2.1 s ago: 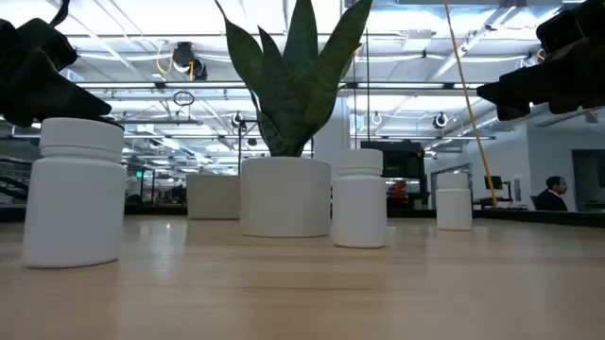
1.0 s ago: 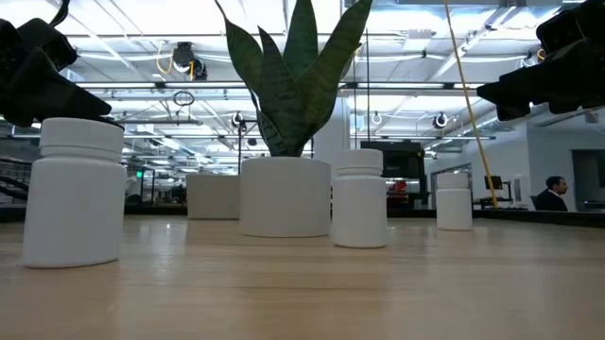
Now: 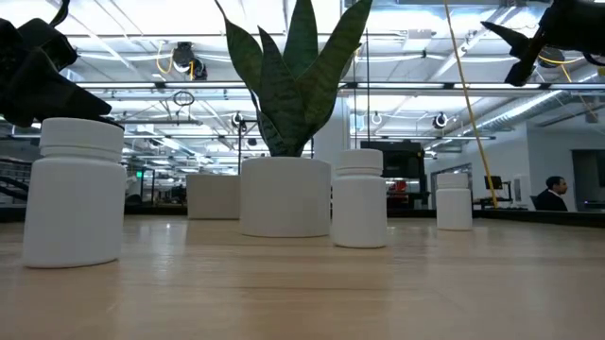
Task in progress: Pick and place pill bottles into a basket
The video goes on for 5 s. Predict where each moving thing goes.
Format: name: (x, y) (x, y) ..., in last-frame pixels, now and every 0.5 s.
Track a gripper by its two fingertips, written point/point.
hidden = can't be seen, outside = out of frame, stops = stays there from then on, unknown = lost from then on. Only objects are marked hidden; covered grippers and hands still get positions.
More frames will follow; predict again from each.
robot's left gripper: (124, 130)/(110, 110) (124, 130)/(110, 110) (124, 129)/(110, 110) (124, 129)/(110, 110) (124, 129)/(110, 110) (124, 129)/(110, 110) (124, 129)/(110, 110) (125, 128)/(111, 108) (127, 109)/(120, 71) (135, 41)/outside outside
robot's right gripper: outside/(481, 20) outside outside outside outside outside outside outside outside outside outside

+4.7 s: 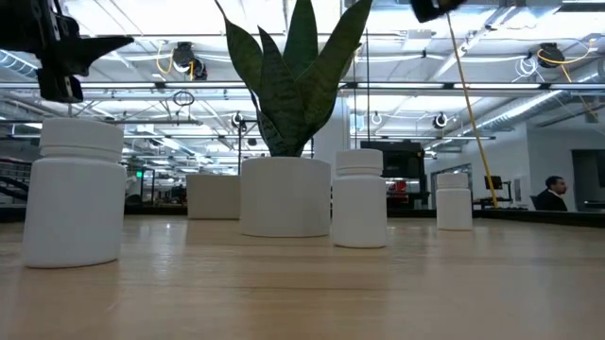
robot's left gripper: (131, 33)/outside outside outside outside outside outside outside outside outside outside outside

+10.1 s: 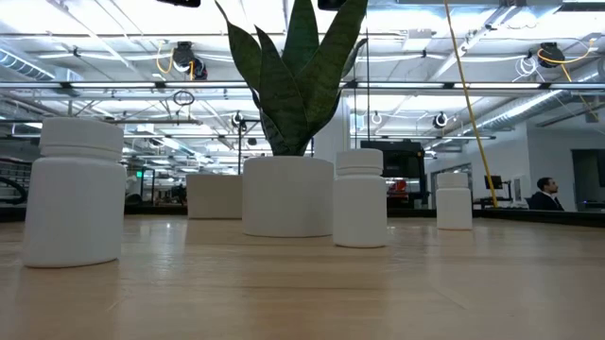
white pill bottle: hidden hidden hidden hidden (248, 2) (250, 97) (252, 131) (258, 154) hidden hidden hidden
robot's left gripper: outside outside outside outside (237, 10)/outside (239, 99)/(247, 85) (243, 130)/(253, 121) (255, 148)/(264, 146) (258, 174)/(268, 173) (261, 185)/(271, 184) (259, 188)/(270, 187)

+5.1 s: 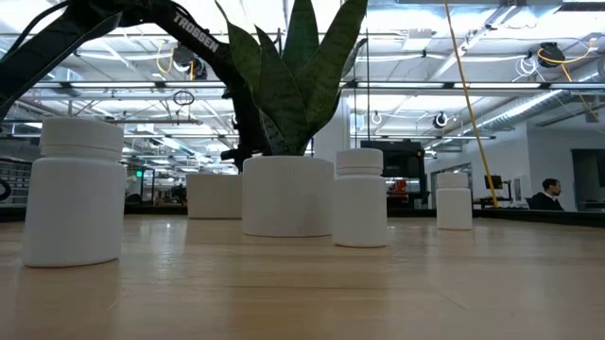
robot's left gripper: (258, 188)/(271, 187) (257, 174)/(274, 171) (258, 84)/(258, 84) (227, 18)/(229, 15) (231, 1)/outside stops
robot's right gripper: outside outside outside outside (428, 6)/(443, 29) (450, 108)/(475, 119) (441, 140)/(466, 145) (450, 170)/(478, 174) (446, 178)/(472, 181) (443, 143)/(472, 148) (465, 162)/(495, 178)

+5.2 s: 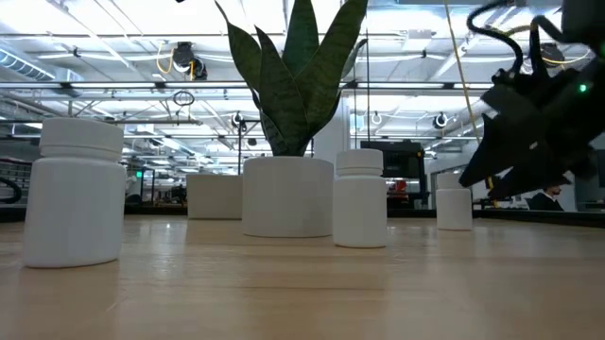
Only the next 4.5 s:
white pill bottle: (454, 202) (454, 202) (454, 202) (448, 192) (439, 120) (439, 36) hidden hidden hidden hidden
robot's right gripper: (467, 171)/(495, 184) (463, 193)/(485, 205) (445, 212)/(467, 219) (446, 216)/(456, 222) (416, 131)/(423, 148) outside outside outside outside outside

